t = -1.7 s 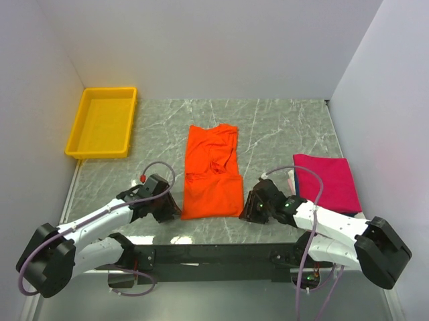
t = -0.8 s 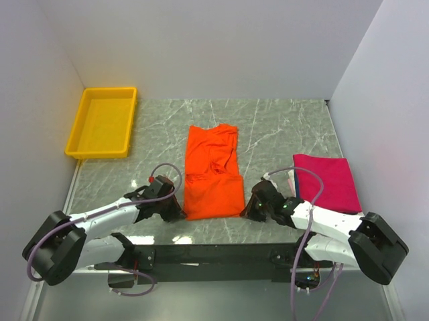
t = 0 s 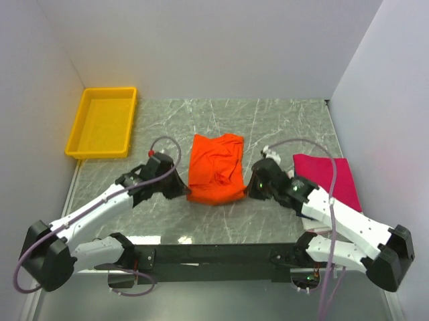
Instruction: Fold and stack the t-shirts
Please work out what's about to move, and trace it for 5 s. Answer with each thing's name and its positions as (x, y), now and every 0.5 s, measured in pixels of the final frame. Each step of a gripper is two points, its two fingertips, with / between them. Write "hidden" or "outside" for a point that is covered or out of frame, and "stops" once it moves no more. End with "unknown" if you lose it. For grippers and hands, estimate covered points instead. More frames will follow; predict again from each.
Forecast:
orange t-shirt: (216, 170) (217, 159) (217, 152) (216, 150) (216, 150) (216, 150) (215, 150) (215, 150) (214, 153) (214, 158) (213, 159)
robot's left gripper: (190, 191)/(190, 191) (194, 145)/(194, 145) (192, 129)/(200, 121) (184, 142)/(188, 139) (185, 165)/(192, 161) (190, 165)/(190, 165) (190, 166)/(190, 166) (190, 167)/(190, 167) (187, 170)/(187, 170) (186, 177)/(186, 177) (181, 165)/(185, 163)
robot's right gripper: (245, 191)/(245, 191) (246, 147)/(246, 147) (237, 125)/(246, 128) (241, 148)/(250, 151) (237, 165)/(243, 166) (241, 165)/(241, 165) (236, 159)/(244, 162) (235, 160)/(235, 160) (240, 156)/(240, 156) (241, 164)/(249, 167) (234, 138)/(242, 141)

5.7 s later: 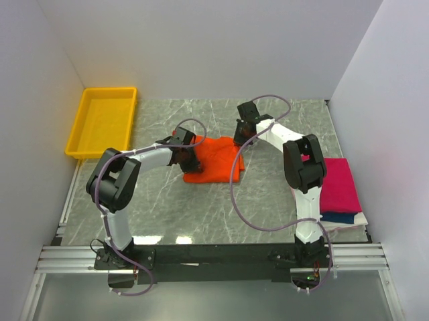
orange t-shirt: (213, 159) (213, 159) (213, 159) (213, 159) (213, 159) (213, 159) (213, 159) (213, 159) (213, 159) (215, 159) (226, 156)
robot's left gripper: (201, 171)/(201, 171) (201, 171)/(201, 171) (202, 157)/(203, 157) (195, 144)/(195, 144) (191, 148)/(191, 148) (190, 146)/(192, 145) (199, 143)/(202, 141) (212, 170)/(215, 169) stops
robot's right gripper: (236, 145)/(236, 145) (239, 143)/(242, 144) (240, 142)/(251, 145) (230, 145)/(232, 146) (222, 146)/(223, 148) (234, 141)/(237, 145) (239, 146)/(250, 152) (226, 153)/(238, 158) (232, 160)/(244, 167) (226, 160)/(238, 166) (229, 166)/(229, 166)

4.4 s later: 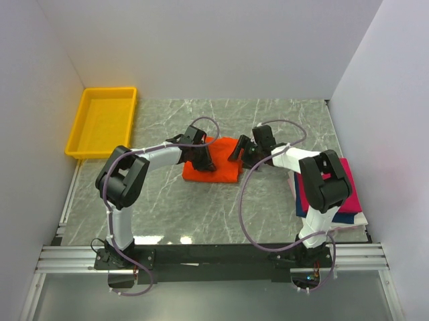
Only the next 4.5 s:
orange t-shirt: (213, 160) (224, 157) (235, 154) (253, 147) (276, 141) (298, 135) (313, 134) (316, 156) (321, 175) (329, 178)
robot's left gripper: (213, 170)/(215, 169) (214, 170)/(216, 169) (210, 152)/(212, 151) (206, 154)/(209, 152) (206, 154)/(209, 153) (207, 154)/(209, 153) (207, 155)/(210, 154) (208, 155)/(210, 154) (209, 163)/(211, 162) (201, 157)/(204, 156)
robot's right gripper: (229, 160)/(241, 166) (228, 166)/(228, 166) (246, 166)/(246, 166) (275, 147)/(275, 147) (295, 127)/(295, 127) (307, 125)/(307, 125) (326, 120)/(326, 120) (335, 146)/(335, 146) (329, 171)/(342, 189) (282, 154)/(301, 166)

